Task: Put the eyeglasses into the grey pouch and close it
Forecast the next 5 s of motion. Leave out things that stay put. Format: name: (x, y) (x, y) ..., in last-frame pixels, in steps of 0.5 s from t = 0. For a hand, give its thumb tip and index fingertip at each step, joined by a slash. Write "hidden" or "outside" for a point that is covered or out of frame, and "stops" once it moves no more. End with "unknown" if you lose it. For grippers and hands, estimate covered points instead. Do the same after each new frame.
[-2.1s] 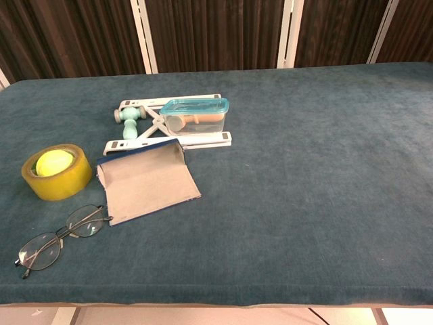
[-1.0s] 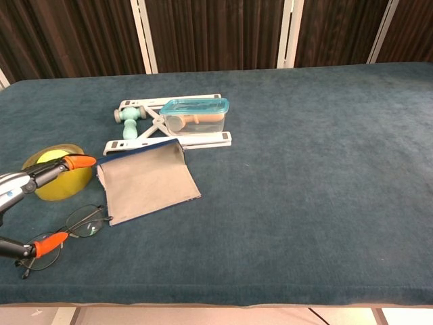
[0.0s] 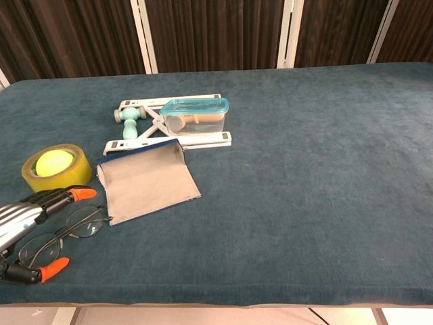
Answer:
wire-rimmed eyeglasses: (62, 237) (55, 232) (51, 231) (51, 231) (50, 231) (45, 229) (53, 205) (105, 184) (163, 179) (167, 174) (156, 169)
left robot hand: (68, 259)/(95, 193) (45, 243)/(67, 177) (42, 234)/(60, 182) (44, 230)/(58, 209) (47, 228)/(55, 218) (43, 224)/(47, 219) (50, 201)/(52, 195) (102, 180)/(103, 174) (160, 176)/(160, 170) (165, 172)/(165, 168) (156, 165)/(156, 161)

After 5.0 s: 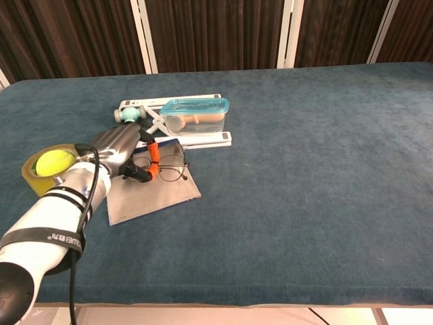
wire-rimmed eyeglasses: (156, 169) (150, 167) (146, 166) (143, 164) (147, 167) (147, 167) (147, 167) (146, 167) (139, 166) (130, 165) (127, 165)
blue glasses case with grey lining: (147, 181) (147, 181) (145, 181) (139, 178) (139, 178) (139, 178) (139, 178) (139, 178) (138, 178) (132, 178) (129, 178)
left robot hand: (156, 165)/(156, 161) (149, 163)/(150, 159) (145, 161)/(145, 158) (142, 158)/(145, 151) (156, 158)/(162, 129) (190, 165)/(193, 105) (196, 168)/(198, 113) (191, 167)/(192, 115) (180, 163)/(181, 113) (170, 160)/(171, 111) (168, 156)/(170, 107)

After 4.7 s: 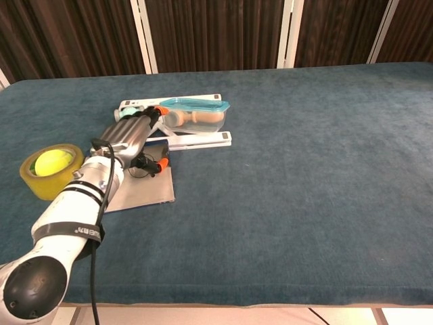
wire-rimmed eyeglasses: (127, 165) (127, 165) (127, 165) (127, 165) (129, 158) (129, 159) (129, 159) (129, 159) (129, 159) (129, 159) (131, 155)
blue glasses case with grey lining: (129, 178) (129, 178) (129, 178) (129, 178) (129, 178) (129, 178) (129, 178) (129, 178) (129, 178) (129, 178) (129, 169)
left robot hand: (166, 159)/(168, 111) (169, 154)/(172, 104) (157, 177)/(166, 125) (153, 174)/(160, 127) (150, 165)/(153, 118) (150, 167)/(158, 112) (144, 183)/(155, 134) (136, 208)/(147, 178) (138, 209)/(146, 186) (138, 210)/(145, 188) (132, 199)/(138, 179)

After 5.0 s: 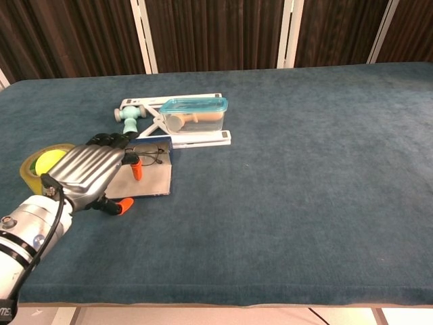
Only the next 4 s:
wire-rimmed eyeglasses: (131, 155) (131, 154) (132, 154) (138, 163) hidden hidden hidden hidden hidden
blue glasses case with grey lining: (129, 169) (130, 158) (131, 159) (135, 167) (137, 170) stops
left robot hand: (132, 199)/(138, 179) (131, 183)/(135, 165) (131, 175)/(135, 170) (127, 174)/(131, 168) (130, 166)/(134, 161) (135, 158)/(139, 152) (140, 154)/(144, 149) (144, 155)/(153, 129) (114, 146)/(127, 92)

